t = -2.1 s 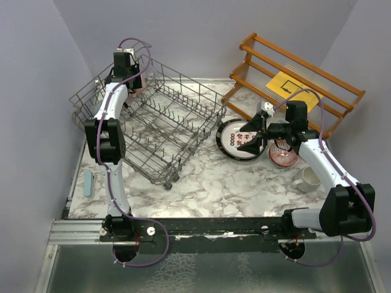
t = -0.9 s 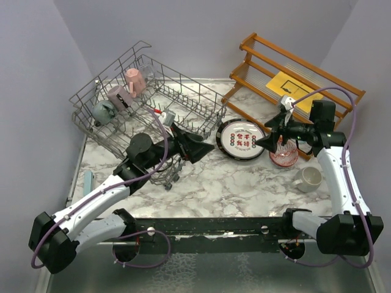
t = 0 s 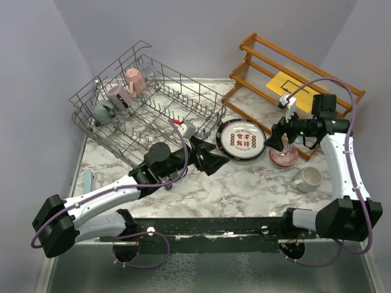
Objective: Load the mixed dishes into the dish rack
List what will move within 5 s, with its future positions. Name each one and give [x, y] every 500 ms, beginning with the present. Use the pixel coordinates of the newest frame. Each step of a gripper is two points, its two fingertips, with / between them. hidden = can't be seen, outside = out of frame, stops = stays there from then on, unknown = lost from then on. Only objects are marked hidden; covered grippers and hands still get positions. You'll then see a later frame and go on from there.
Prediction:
white speckled mug: [308, 179] [308, 179] [308, 179] [308, 179] [309, 179] [315, 171] [312, 154] [293, 135] [274, 116] [269, 95] [267, 88]
robot's left gripper: [217, 146]/[229, 158] [215, 145]/[227, 157] [217, 142]/[229, 153] [219, 140]/[232, 151] [219, 141]/[232, 151] [218, 140]/[231, 150] [220, 135]/[230, 145] [226, 137]/[232, 143] [236, 136]/[237, 132] [259, 120]/[261, 105] [265, 121]/[269, 106]
robot's right gripper: [264, 143]/[276, 128] [292, 150]/[308, 136] [315, 167]/[332, 156] [312, 175]/[322, 168] [314, 175]/[316, 174] [323, 164]/[325, 162] [322, 146]/[324, 144] [295, 127]/[297, 125] [271, 110]/[272, 108] [271, 82]/[272, 79] [265, 73]/[267, 69]

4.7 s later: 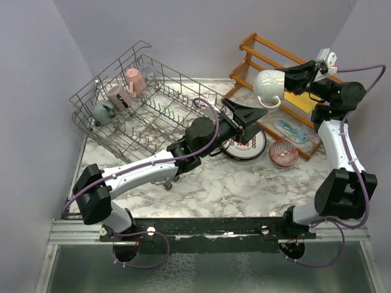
white speckled mug: [269, 87] [266, 89] [263, 91] [263, 91] [229, 90] [196, 89] [157, 88] hidden hidden hidden [109, 131]
robot's left gripper: [262, 125]/[266, 110] [267, 117]/[270, 103] [271, 109]/[272, 99] [274, 106]/[274, 104] [254, 109]/[254, 107] [210, 107]/[212, 105] [166, 105]/[168, 103] [131, 113]/[133, 111] [119, 132]/[121, 130] [118, 138]/[120, 136] [116, 145]/[119, 144]
robot's right gripper: [271, 73]/[273, 69] [265, 74]/[266, 71] [264, 78]/[265, 74] [264, 78]/[265, 74] [259, 95]/[266, 73] [258, 106]/[261, 86] [251, 139]/[252, 126] [251, 140]/[252, 126] stops

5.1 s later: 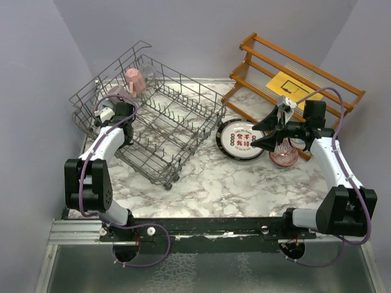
white speckled mug: [109, 132] hidden hidden hidden hidden hidden hidden [115, 139] stops
robot's left gripper: [117, 146]/[119, 144] [118, 146]/[120, 144] [120, 148]/[122, 146] [121, 151]/[125, 148] [121, 148]/[129, 141] [121, 140]/[130, 132] [136, 123]/[146, 114] [169, 121]/[177, 122] [198, 135]/[206, 143] [199, 139]/[208, 148] [199, 139]/[208, 147]
robot's right gripper: [251, 143]/[252, 128] [251, 143]/[252, 128] [251, 143]/[252, 128] [251, 143]/[252, 128] [251, 143]/[252, 128] [251, 143]/[252, 128] [251, 143]/[252, 127] [250, 148]/[251, 132] [259, 141]/[269, 128] [272, 146]/[285, 135] [254, 157]/[256, 135]

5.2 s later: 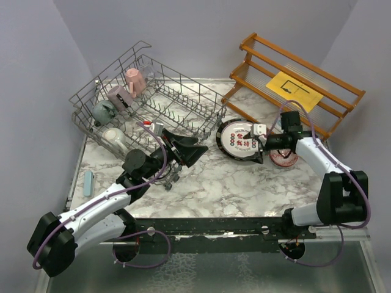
white plate with red characters: [243, 139] [243, 139] [243, 139] [242, 135] [242, 132] [241, 130] [240, 131] [238, 138] [236, 147] [231, 151] [228, 152]
robot's left gripper: [198, 139]/[208, 146] [196, 138]/[206, 145] [196, 138]/[206, 145] [196, 138]/[206, 145] [196, 137]/[205, 144] [195, 137]/[205, 144] [195, 137]/[204, 144] [194, 136]/[206, 146] [200, 140]/[210, 159] [215, 137]/[220, 160] [225, 144]/[224, 162]
robot's right gripper: [243, 158]/[243, 138] [232, 156]/[234, 142] [233, 156]/[235, 144] [235, 154]/[237, 143] [236, 153]/[236, 147] [235, 151]/[236, 145] [236, 147]/[237, 146] [239, 154]/[239, 152] [240, 156]/[240, 154] [239, 156]/[238, 154] [238, 161]/[238, 159]

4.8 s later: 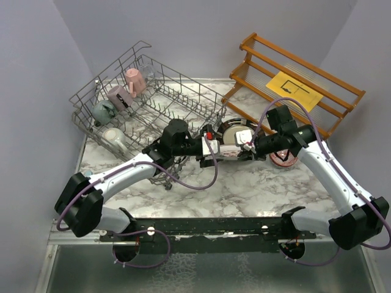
white plate with red characters: [228, 152] [227, 153] [225, 159] [229, 153] [226, 132] [203, 103] [165, 76] [152, 74] [149, 76] [149, 80] [149, 79]
robot's left gripper: [222, 138]/[224, 160] [227, 158]/[226, 163] [226, 166]/[226, 167] [222, 164]/[222, 165] [218, 153]/[218, 153] [197, 104]/[197, 104] [156, 75]/[156, 75] [146, 74]/[146, 74] [143, 77]/[143, 77] [143, 79]/[143, 79] [144, 81]/[144, 82]
robot's right gripper: [238, 159]/[238, 157] [238, 161]/[238, 159] [237, 161]/[237, 158] [244, 153]/[242, 130] [256, 141]/[257, 117] [253, 147]/[255, 127] [249, 152]/[251, 134] stops

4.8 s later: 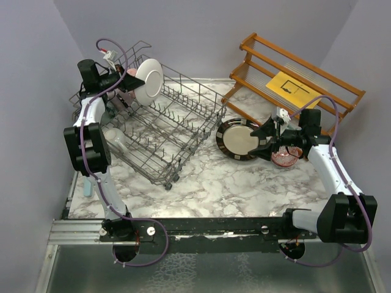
white plate with red characters: [148, 82] [149, 75] [150, 74] [152, 77] [154, 82] [155, 88] [159, 90] stops
robot's left gripper: [143, 81]/[144, 81] [143, 76]/[143, 76] [143, 75]/[143, 75] [144, 77]/[144, 77] [146, 81]/[146, 81] [149, 88]/[149, 88] [153, 89]/[155, 90] [146, 82]/[152, 85] [134, 88]/[148, 92] [144, 107]/[154, 109] [176, 128]/[185, 135]
robot's right gripper: [248, 151]/[250, 134] [248, 151]/[250, 134] [248, 152]/[250, 134] [248, 152]/[250, 134] [248, 152]/[250, 134] [248, 152]/[250, 134] [248, 152]/[250, 134] [248, 152]/[250, 134] [248, 153]/[250, 134] [248, 157]/[249, 138] [248, 161]/[249, 140]

